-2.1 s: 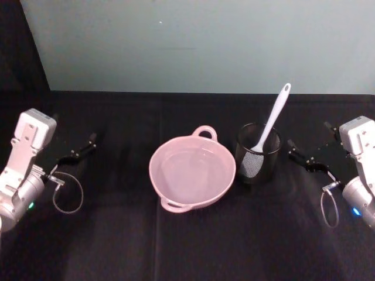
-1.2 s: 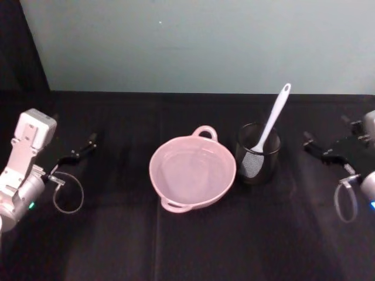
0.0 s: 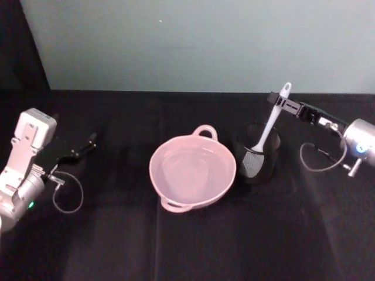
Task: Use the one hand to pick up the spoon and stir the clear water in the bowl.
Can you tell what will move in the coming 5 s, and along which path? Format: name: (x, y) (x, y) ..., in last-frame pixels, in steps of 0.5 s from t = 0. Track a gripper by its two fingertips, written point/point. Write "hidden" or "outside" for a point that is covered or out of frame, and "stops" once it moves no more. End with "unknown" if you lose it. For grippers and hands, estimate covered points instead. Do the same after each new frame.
white spatula spoon: (267, 132) (267, 132) (267, 132) (266, 132) (260, 122) (246, 96) (232, 71) (212, 102) (197, 132) (196, 136) (205, 127)
robot's right gripper: (269, 98)/(288, 102) (263, 95)/(282, 99) (266, 96)/(278, 98) (272, 98)/(275, 98) (273, 92)/(276, 91) (277, 49)/(281, 47) (237, 23)/(240, 21) (202, 77)/(205, 73) (192, 116)/(195, 112) (174, 115)/(176, 112) (192, 96)/(195, 93)

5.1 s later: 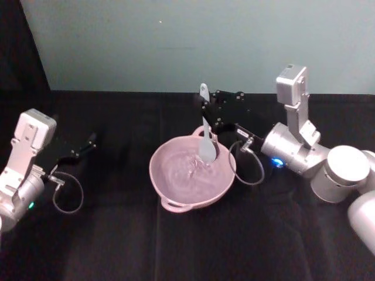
white spatula spoon: (206, 125) (193, 146) (184, 138) (199, 128) (209, 127) (209, 125) (208, 123) (201, 123) (188, 124) (183, 131) (186, 145)
robot's right gripper: (196, 99)/(200, 95) (184, 125)/(187, 122) (163, 113)/(166, 109) (192, 94)/(196, 91) (187, 121)/(190, 118) (163, 114)/(166, 110) (187, 91)/(191, 88) (193, 118)/(197, 115) (160, 119)/(163, 115) (181, 91)/(185, 88) (197, 106)/(201, 103)

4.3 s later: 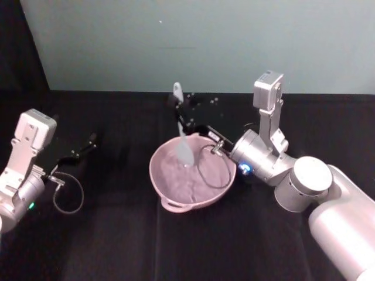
white spatula spoon: (181, 125) (185, 140) (189, 154) (187, 169) (185, 158) (175, 149) (187, 128) (212, 133) (200, 159) (184, 156) (202, 129)
pink two-handled bowl of water: (192, 170) (192, 171) (192, 171) (194, 177) stops
robot's right gripper: (169, 98)/(173, 95) (196, 94)/(200, 91) (188, 127)/(191, 124) (173, 148)/(175, 144) (170, 130)/(173, 127) (163, 121)/(166, 118) (178, 101)/(181, 98) (201, 110)/(204, 106) (189, 138)/(192, 134) (166, 126)/(169, 123) (189, 100)/(192, 97)

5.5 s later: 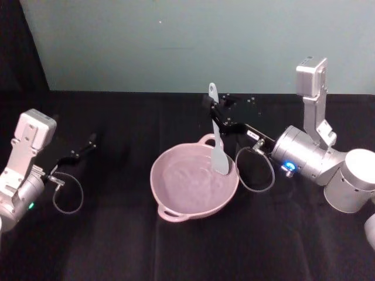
white spatula spoon: (217, 130) (215, 123) (239, 95) (270, 79) (275, 95) (270, 114) (268, 123) (268, 126) (267, 129) stops
robot's right gripper: (205, 99)/(208, 96) (204, 91)/(208, 89) (238, 52)/(242, 50) (285, 36)/(289, 36) (280, 59)/(283, 59) (277, 80)/(279, 80) (275, 89)/(277, 89) (272, 94)/(275, 94) (269, 92)/(276, 93) (263, 94)/(281, 94) (269, 102)/(298, 90)

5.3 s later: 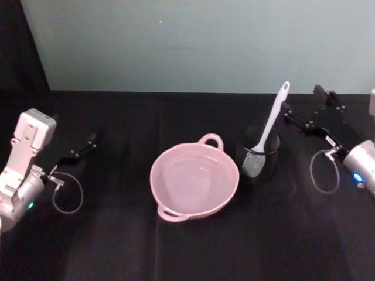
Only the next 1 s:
robot's right gripper: (283, 106)/(315, 90) (314, 120)/(350, 105) (316, 120)/(352, 106)

